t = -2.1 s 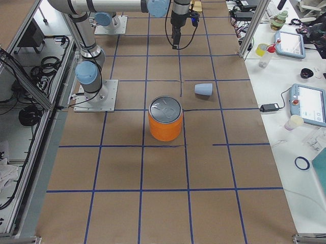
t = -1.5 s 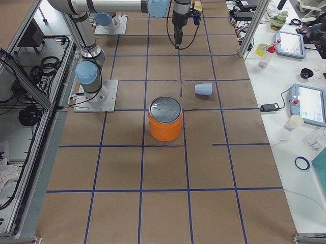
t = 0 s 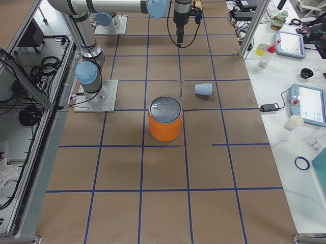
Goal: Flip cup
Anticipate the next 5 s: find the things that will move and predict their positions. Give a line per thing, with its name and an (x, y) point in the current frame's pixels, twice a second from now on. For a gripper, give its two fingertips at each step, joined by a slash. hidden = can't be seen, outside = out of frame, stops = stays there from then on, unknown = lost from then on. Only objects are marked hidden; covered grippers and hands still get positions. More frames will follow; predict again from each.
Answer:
light blue cup: (204, 89) (204, 89) (204, 89) (204, 89) (204, 89) (204, 89) (204, 88) (206, 76) (205, 61) (199, 52) (194, 46)
robot's right gripper: (178, 37)/(179, 47) (178, 40)/(179, 50) (184, 45)/(184, 56) (198, 65)/(198, 75) (205, 78)/(205, 88) (206, 84)/(206, 94) (206, 86)/(206, 95) (207, 82)/(209, 90) (206, 58)/(213, 64) (194, 49)/(204, 49) (186, 44)/(196, 42)

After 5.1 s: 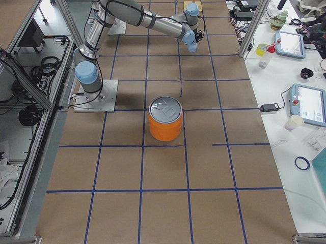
light blue cup: (192, 44) (189, 43) (188, 42) stops
robot's left gripper: outside outside outside outside outside outside outside/(174, 3) (178, 20)/(179, 21) (182, 31)/(183, 31) (184, 36)/(186, 35) (185, 38)/(187, 36)
robot's right gripper: (185, 43)/(195, 42) (183, 42)/(192, 40) (181, 41)/(191, 40) (182, 35)/(194, 34) (184, 33)/(195, 36) (185, 40)/(192, 47) (180, 37)/(184, 45) (176, 37)/(179, 46) (177, 40)/(178, 50) stops

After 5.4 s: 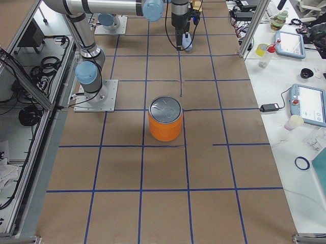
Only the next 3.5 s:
light blue cup: (187, 42) (189, 36) (191, 30) (192, 26) hidden hidden hidden hidden
robot's left gripper: (185, 39)/(187, 38) (188, 35)/(188, 35) (192, 26)/(192, 26) (191, 19)/(191, 19) (192, 16)/(192, 16) (192, 18)/(192, 19) (192, 12)/(191, 17) outside/(187, 5)

